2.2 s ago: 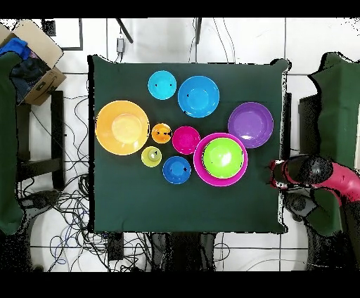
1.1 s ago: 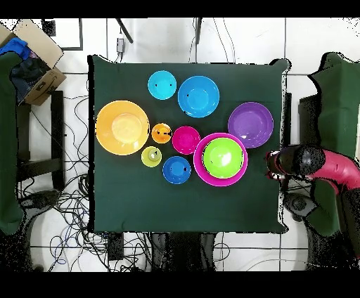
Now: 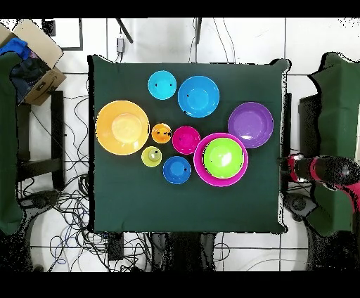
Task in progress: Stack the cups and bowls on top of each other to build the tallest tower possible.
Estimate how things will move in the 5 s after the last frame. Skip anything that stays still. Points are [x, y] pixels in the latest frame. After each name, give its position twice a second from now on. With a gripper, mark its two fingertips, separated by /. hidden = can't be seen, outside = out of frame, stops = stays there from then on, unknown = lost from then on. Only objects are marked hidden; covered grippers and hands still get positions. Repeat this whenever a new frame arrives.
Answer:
gripper: [281, 171]/[279, 162] [281, 170]/[279, 161] [281, 165]/[280, 156] [280, 156]/[281, 147] [280, 153]/[282, 144] [278, 157]/[281, 148] [274, 160]/[277, 152] [267, 162]/[270, 153] [261, 162]/[264, 153] [255, 160]/[257, 151] [253, 158]/[254, 150]

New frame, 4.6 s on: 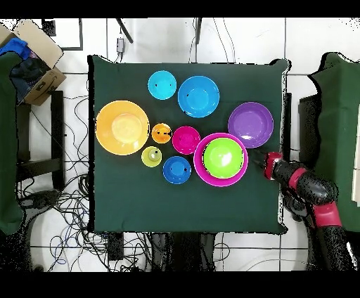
gripper: [253, 159]/[254, 150] [254, 158]/[254, 150] [255, 158]/[255, 150] [258, 159]/[258, 150] [267, 160]/[266, 152] [277, 159]/[276, 151] [280, 160]/[278, 151] [270, 156]/[267, 147] [261, 151]/[258, 142] stops

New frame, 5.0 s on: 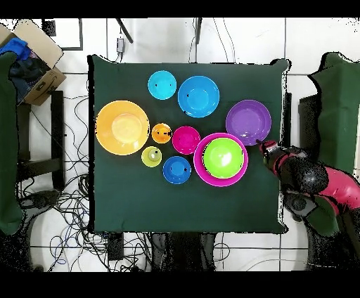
gripper: [262, 153]/[259, 144] [259, 157]/[257, 148] [257, 161]/[255, 153] [255, 164]/[254, 155] [263, 158]/[264, 149] [260, 156]/[261, 147] [252, 153]/[255, 144] [251, 149]/[255, 141] [251, 145]/[256, 138] [262, 142]/[267, 135] [269, 140]/[274, 134]

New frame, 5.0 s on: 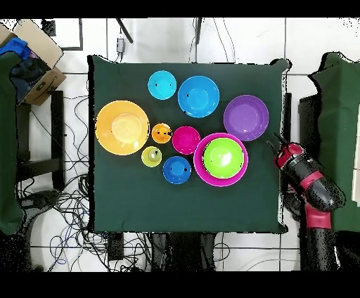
purple bowl: [246, 118] [246, 118] [246, 118] [246, 118] [246, 118] [245, 114] [244, 111] [246, 111] [252, 109] [255, 107] [278, 100]
gripper: [269, 140]/[273, 134] [270, 140]/[274, 133] [267, 139]/[272, 133] [263, 139]/[267, 132] [258, 138]/[262, 131] [254, 136]/[258, 129] [249, 131]/[253, 125] [249, 129]/[252, 123] [250, 124]/[250, 124] [251, 124]/[251, 124] [280, 123]/[280, 123]

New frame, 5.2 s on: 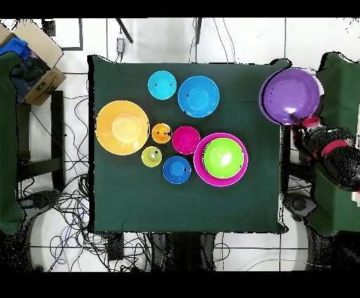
purple bowl: [291, 96] [319, 92] [319, 114] [306, 146] [299, 167] [293, 175] [273, 174] [259, 175] [257, 181] [252, 187] [241, 187]
gripper: [295, 118]/[295, 118] [327, 113]/[327, 113] [318, 143]/[318, 143] [296, 179]/[296, 179] [290, 196]/[290, 196] [287, 199]/[287, 199] [257, 191]/[257, 191] [240, 189]/[240, 189] [244, 195]/[244, 195] [238, 201]/[238, 201] [228, 203]/[228, 203]

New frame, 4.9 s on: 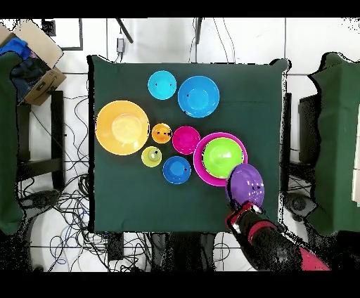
purple bowl: [245, 188] [229, 183] [226, 176] [237, 172] [239, 170] [236, 167] [225, 165] [221, 165] [223, 167] [222, 165] [224, 161]
gripper: [231, 202]/[231, 202] [212, 199]/[212, 199] [214, 194]/[214, 194] [228, 190]/[228, 190] [229, 187]/[229, 187] [223, 183]/[223, 183] [210, 181]/[210, 181] [207, 181]/[207, 181] [210, 183]/[210, 183] [210, 181]/[210, 181] [210, 178]/[210, 178]

